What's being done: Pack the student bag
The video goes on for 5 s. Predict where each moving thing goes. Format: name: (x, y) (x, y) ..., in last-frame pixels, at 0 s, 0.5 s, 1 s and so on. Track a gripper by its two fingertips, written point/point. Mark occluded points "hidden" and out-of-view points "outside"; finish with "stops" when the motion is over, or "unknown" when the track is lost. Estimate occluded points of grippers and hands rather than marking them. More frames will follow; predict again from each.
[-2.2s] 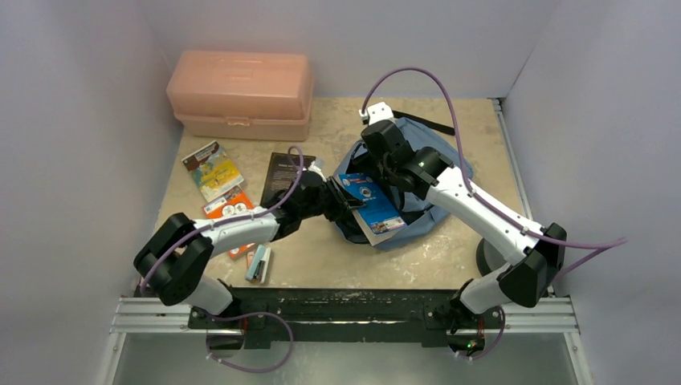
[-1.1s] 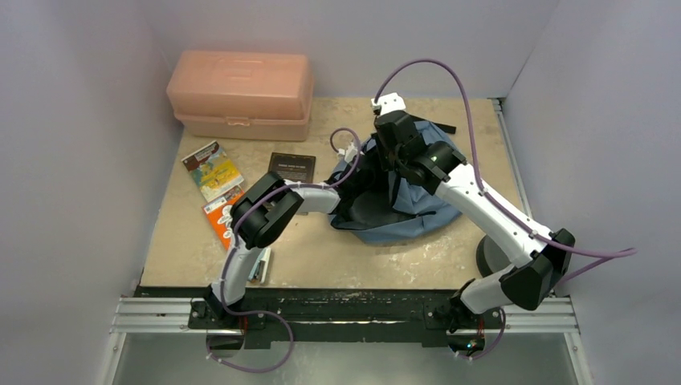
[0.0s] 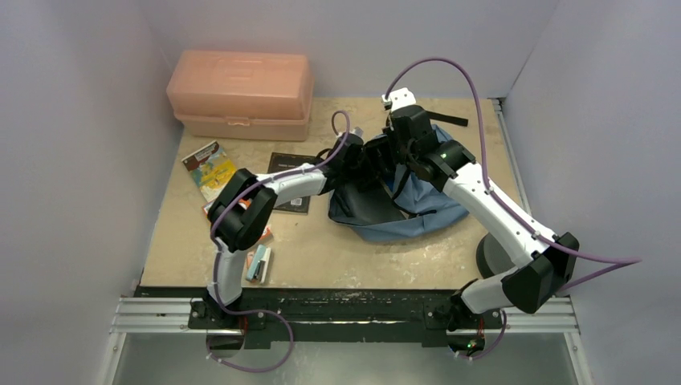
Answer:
robot's left gripper: (382, 183)/(398, 172) (382, 192)/(387, 189) (415, 166)/(416, 166) (380, 181)/(391, 177) (275, 195)/(297, 188) (233, 214)/(256, 197) (205, 232)/(226, 207) (214, 244)/(229, 218) (222, 248)/(235, 221) (223, 247)/(236, 221) (212, 236)/(229, 211)
robot's right gripper: (401, 143)/(401, 143) (400, 143)/(400, 143) (392, 142)/(392, 142) (419, 141)/(419, 141) (363, 147)/(386, 139) (274, 189)/(293, 177) (263, 222)/(278, 220) (261, 229)/(272, 229) (250, 229)/(257, 229) (252, 229)/(259, 229) (256, 223)/(256, 223)

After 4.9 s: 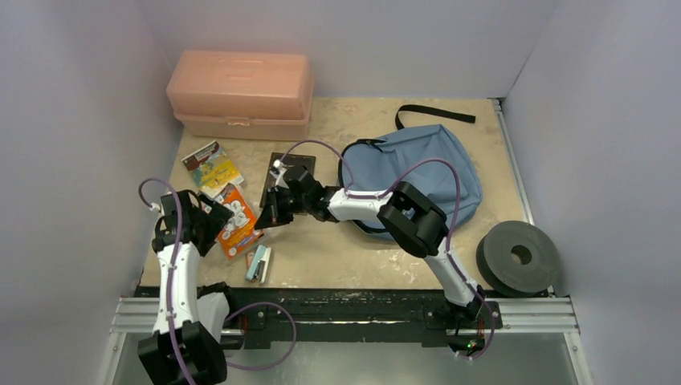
orange book: (234, 221) (246, 211) (250, 205) (250, 203) (252, 200) (247, 195) (244, 199) (255, 196) (294, 151) (304, 136) (292, 149)
dark brown book: (288, 182) (296, 176) stops
robot's left gripper: (215, 241)/(231, 216) (219, 235)/(234, 209) (239, 242)/(243, 214) (239, 225)/(236, 204) (236, 209)/(235, 205) (233, 197)/(233, 192) (231, 204)/(232, 199) (228, 208)/(233, 180) (261, 173)/(266, 163) (302, 155)/(308, 150) (304, 151)/(306, 149)
robot's right gripper: (256, 226)/(256, 226) (265, 205)/(265, 205) (262, 195)/(262, 195) (262, 192)/(262, 192) (265, 185)/(269, 190) (272, 199)/(293, 176) (250, 227)/(266, 196) (268, 214)/(273, 208) (328, 152)/(328, 156) (326, 144)/(322, 149) (328, 151)/(324, 160)

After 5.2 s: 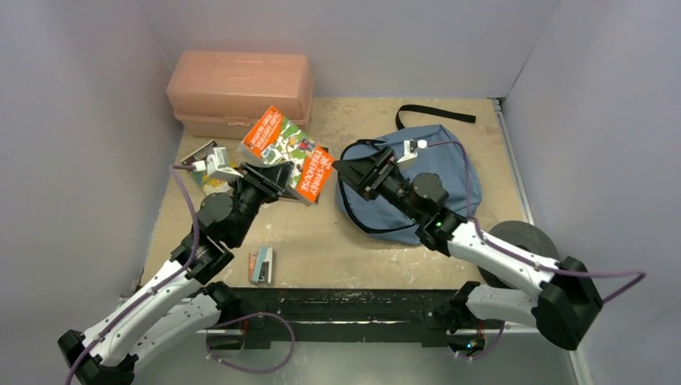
orange book: (287, 154) (277, 178) (266, 203) (288, 207) (333, 198) (367, 190) hidden hidden (394, 164) (391, 166) (385, 171)
robot's left gripper: (286, 163)/(289, 161) (241, 200)/(246, 198) (253, 215)/(258, 214) (259, 217)/(265, 216) (326, 201)/(330, 200) (360, 191)/(363, 189) (386, 182)/(389, 179) (415, 175)/(418, 173) (411, 185)/(426, 173) (380, 186)/(393, 179) (382, 192)/(384, 190)
robot's right gripper: (335, 163)/(341, 174) (324, 191)/(354, 184) (346, 182)/(373, 173) (374, 183)/(378, 181) (388, 167)/(388, 167) (395, 154)/(395, 154) (400, 149)/(400, 149) (392, 151)/(392, 151) (401, 152)/(401, 152) (386, 157)/(386, 157) (376, 159)/(376, 159)

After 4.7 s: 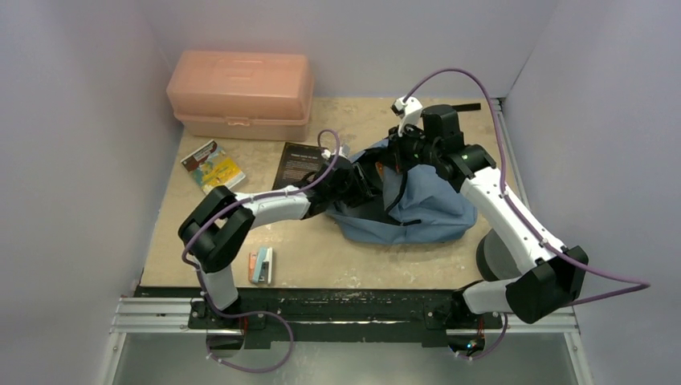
robot's left gripper: (375, 196)/(381, 193) (374, 192)/(380, 187) (386, 183)/(391, 179) (415, 174)/(424, 169) (365, 183)/(379, 175) (268, 191)/(287, 181) (240, 192)/(264, 180) (261, 191)/(278, 178) (269, 189)/(280, 181) (282, 191)/(286, 187) (285, 188)/(285, 188)
robot's right gripper: (380, 159)/(380, 159) (377, 158)/(377, 158) (376, 158)/(376, 158) (381, 151)/(381, 151) (415, 149)/(416, 149) (395, 143)/(401, 141) (359, 192)/(378, 181) (313, 178)/(337, 165) (296, 177)/(298, 176) (302, 188)/(302, 188) (302, 192)/(306, 189)

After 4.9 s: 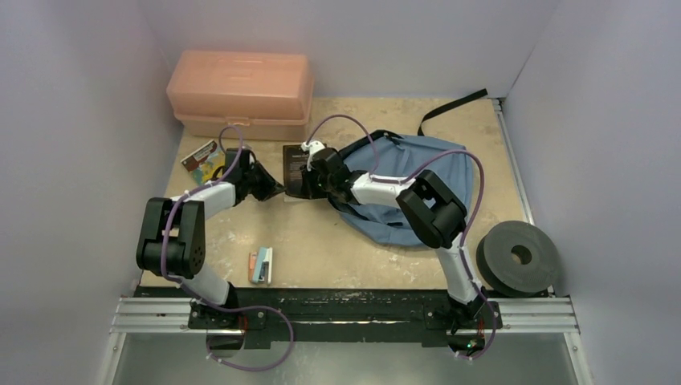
dark brown book: (305, 172) (305, 172) (303, 173) (298, 182) (292, 190) (289, 194) (290, 193) (292, 190) (292, 186) (292, 181) (288, 187)
robot's left gripper: (285, 189)/(285, 189) (286, 189)/(286, 189) (285, 187)/(285, 187) (262, 200)/(276, 182) (264, 229)/(276, 208) (271, 226)/(278, 202) (276, 210)/(277, 188) (279, 204)/(274, 182) (280, 198)/(276, 177) (282, 189)/(282, 188) (285, 197)/(285, 197)
robot's right gripper: (302, 190)/(305, 189) (295, 205)/(310, 186) (301, 190)/(301, 189) (305, 192)/(305, 192) (293, 193)/(293, 193) (294, 194)/(294, 194) (294, 191)/(294, 191) (292, 198)/(292, 198) (291, 202)/(291, 202) (285, 221)/(294, 205) (288, 226)/(306, 205)

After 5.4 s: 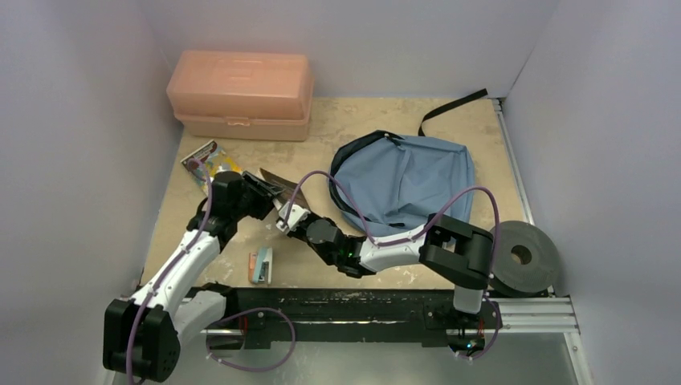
blue backpack: (404, 188) (404, 188) (404, 188) (404, 188) (404, 188) (404, 188) (404, 188) (404, 186) (394, 184) (373, 191) (364, 200)
dark brown book: (285, 192) (289, 200) (271, 200) (263, 209) (266, 215) (269, 218) (271, 219) (272, 219) (273, 220) (279, 219) (300, 214)
robot's left gripper: (277, 200)/(282, 190) (276, 198)/(283, 185) (268, 194)/(269, 194) (254, 196)/(255, 196) (259, 203)/(259, 202) (261, 205)/(262, 204) (263, 205)/(264, 204) (265, 205)/(266, 204) (266, 204)/(266, 204) (264, 209)/(265, 209) (298, 200)/(298, 200)
robot's right gripper: (294, 211)/(295, 210) (298, 220)/(299, 219) (299, 244)/(320, 219) (321, 197)/(347, 186) (335, 193)/(349, 184) (330, 186)/(347, 177) (340, 198)/(352, 191) (346, 192)/(363, 183) (349, 173)/(349, 173) (318, 188)/(318, 188) (355, 175)/(355, 175)

